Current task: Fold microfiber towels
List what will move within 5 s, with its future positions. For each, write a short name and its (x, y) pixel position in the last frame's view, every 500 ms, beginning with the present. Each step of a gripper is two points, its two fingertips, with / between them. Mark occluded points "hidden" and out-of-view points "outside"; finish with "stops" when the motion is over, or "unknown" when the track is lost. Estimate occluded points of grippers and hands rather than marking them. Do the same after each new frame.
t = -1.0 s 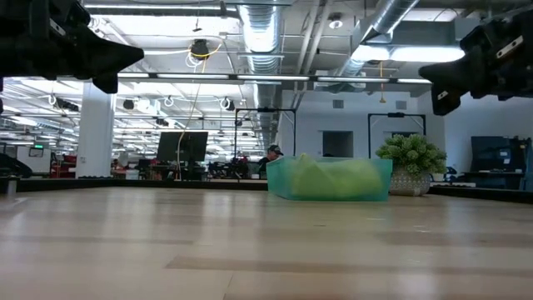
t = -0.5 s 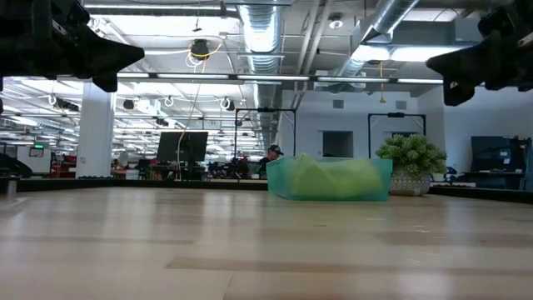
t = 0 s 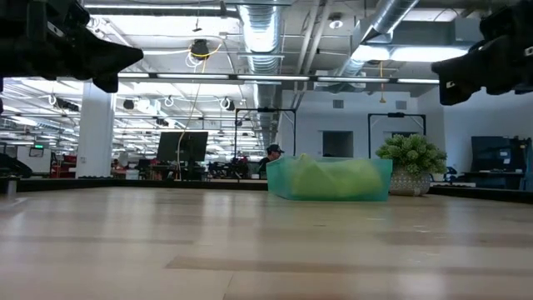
robot's left gripper: (143, 56)/(143, 56) (143, 70)/(143, 70) (144, 81)/(144, 81) (144, 81)/(144, 81) (141, 72)/(141, 72) stops
robot's right gripper: (439, 66)/(439, 66) (416, 85)/(416, 86) (412, 91)/(411, 92) (414, 86)/(412, 88) (419, 75)/(416, 76) stops

